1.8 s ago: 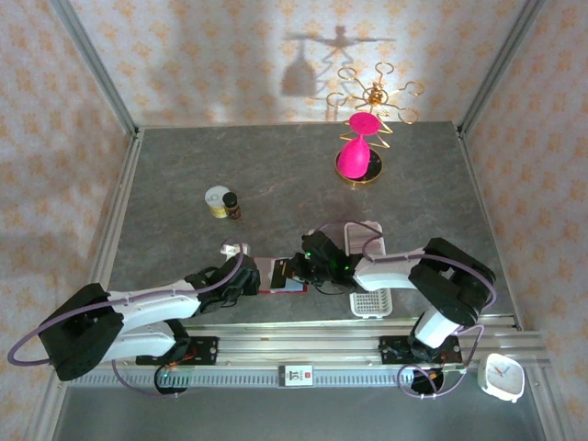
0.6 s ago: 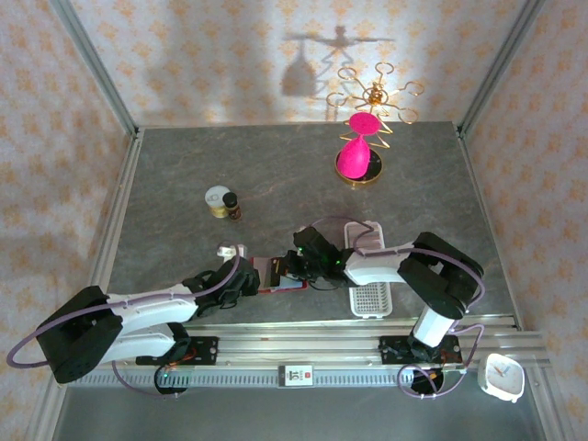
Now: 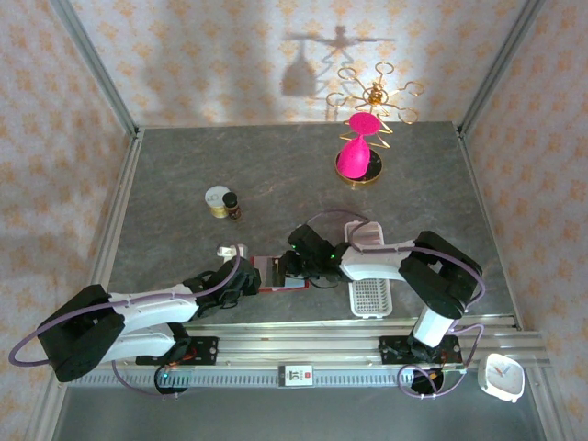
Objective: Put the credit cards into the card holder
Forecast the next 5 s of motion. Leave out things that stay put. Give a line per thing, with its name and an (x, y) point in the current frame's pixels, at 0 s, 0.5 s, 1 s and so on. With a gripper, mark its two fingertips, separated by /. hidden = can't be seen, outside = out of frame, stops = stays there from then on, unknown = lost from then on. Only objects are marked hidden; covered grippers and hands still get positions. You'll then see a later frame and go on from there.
robot's left gripper: (252, 276)/(257, 275) (252, 276)/(260, 274) (252, 275)/(261, 274) (252, 275)/(261, 274) (252, 275)/(258, 274) (252, 275)/(258, 274) (253, 275)/(258, 274) (253, 275)/(261, 274) (253, 275)/(261, 273) (244, 277)/(255, 275) (231, 275)/(244, 272)
robot's right gripper: (281, 268)/(288, 269) (283, 269)/(285, 269) (278, 269)/(280, 269) (273, 268)/(274, 269) (274, 262)/(280, 263) (281, 267)/(293, 270) (281, 270)/(288, 272) (286, 269)/(286, 269) (288, 265)/(288, 265) (266, 258)/(277, 261) (266, 241)/(278, 244)

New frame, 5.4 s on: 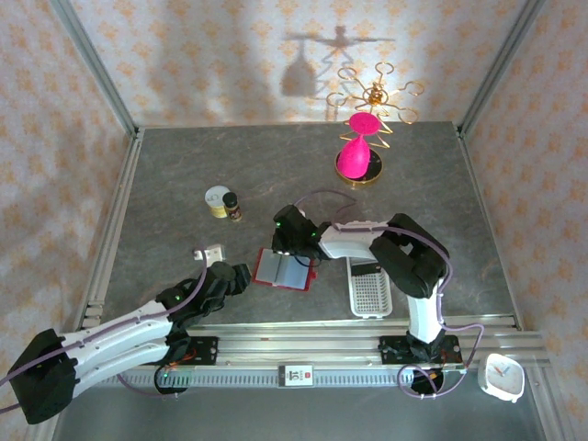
red card holder: (283, 270) (282, 277) stops
robot's left gripper: (230, 271)/(244, 268) (231, 272)/(246, 268) (234, 273)/(248, 270) (238, 270)/(253, 266) stops
robot's right gripper: (276, 243)/(280, 244) (271, 253)/(274, 254) (278, 231)/(281, 230) (323, 269)/(325, 242) (366, 280)/(363, 254) (366, 268)/(363, 251) (366, 265)/(364, 255) (366, 262)/(365, 255) (367, 262)/(366, 255) (366, 264)/(365, 255) (365, 267)/(364, 252)

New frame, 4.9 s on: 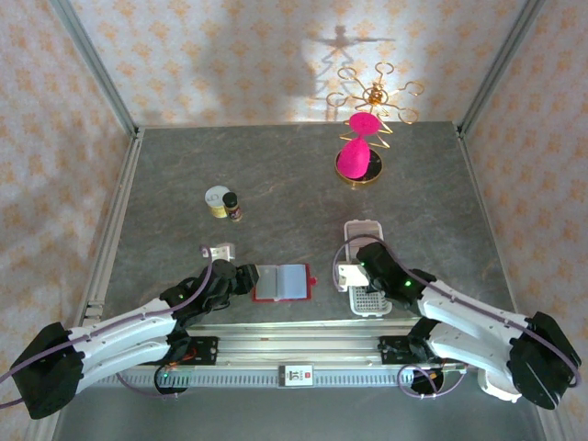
black credit card: hidden hidden hidden hidden hidden hidden (334, 242) (325, 245) (312, 265) (299, 273) (293, 277)
robot's left gripper: (242, 270)/(255, 268) (243, 271)/(256, 269) (244, 271)/(255, 268) (244, 271)/(255, 269) (244, 271)/(256, 269) (244, 273)/(258, 270) (242, 272)/(261, 269) (243, 274)/(267, 272) (246, 279)/(266, 278) (251, 281)/(269, 281) (252, 282)/(267, 282)
robot's right gripper: (365, 268)/(364, 253) (365, 264)/(364, 255) (365, 262)/(365, 256) (365, 261)/(365, 256) (366, 258)/(366, 258) (366, 255)/(366, 255) (346, 248)/(346, 248) (331, 234)/(331, 234) (315, 263)/(316, 263) (303, 272)/(304, 272) (299, 274)/(299, 274)

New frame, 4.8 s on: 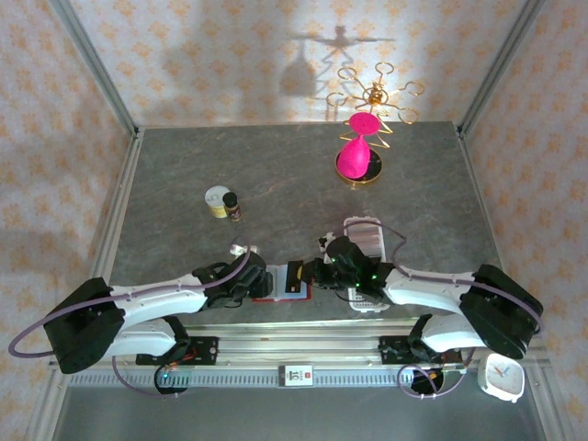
black credit card: (294, 277) (292, 277) (288, 276) (285, 277) (282, 279) (279, 280) (276, 280) (273, 280) (271, 280) stops
robot's right gripper: (300, 274)/(300, 274) (298, 275)/(298, 275) (294, 274)/(294, 274) (291, 274)/(291, 274) (288, 276)/(288, 276) (285, 278)/(285, 278) (282, 277)/(282, 277) (278, 275)/(284, 277) (284, 276)/(286, 277) (278, 277)/(279, 277) (275, 278)/(276, 278)

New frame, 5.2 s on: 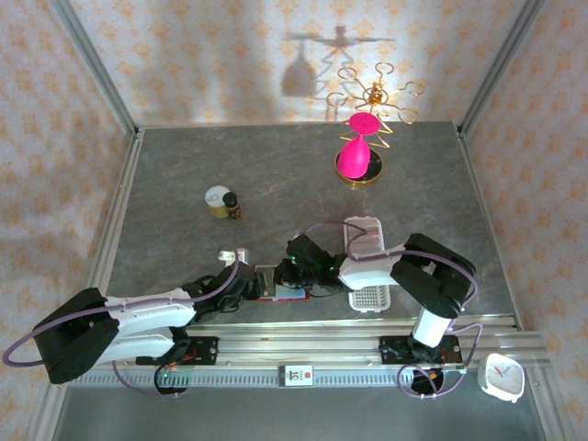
robot's left gripper: (254, 280)/(263, 279) (254, 280)/(263, 279) (255, 279)/(263, 278) (255, 279)/(263, 278) (255, 279)/(263, 278) (255, 279)/(264, 278) (255, 279)/(267, 278) (242, 278)/(255, 275) (232, 276)/(246, 272) (239, 265)/(254, 262) (246, 263)/(261, 261)
robot's right gripper: (274, 277)/(277, 278) (279, 265)/(288, 267) (284, 272)/(294, 274) (286, 274)/(297, 276) (285, 274)/(290, 276) (291, 275)/(291, 275) (290, 270)/(290, 270) (263, 265)/(272, 268) (271, 239)/(283, 240) (320, 230)/(337, 206) (361, 269)/(365, 242)

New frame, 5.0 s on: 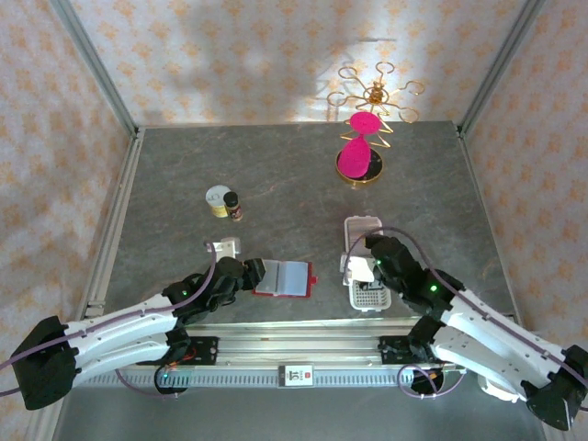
robot's right gripper: (361, 268)/(365, 241) (367, 266)/(366, 241) (365, 261)/(365, 244) (367, 258)/(366, 250) (367, 256)/(367, 253) (369, 259)/(369, 258) (367, 252)/(367, 252) (357, 246)/(357, 246) (372, 262)/(372, 262) (371, 265)/(371, 265) (369, 263)/(369, 260)

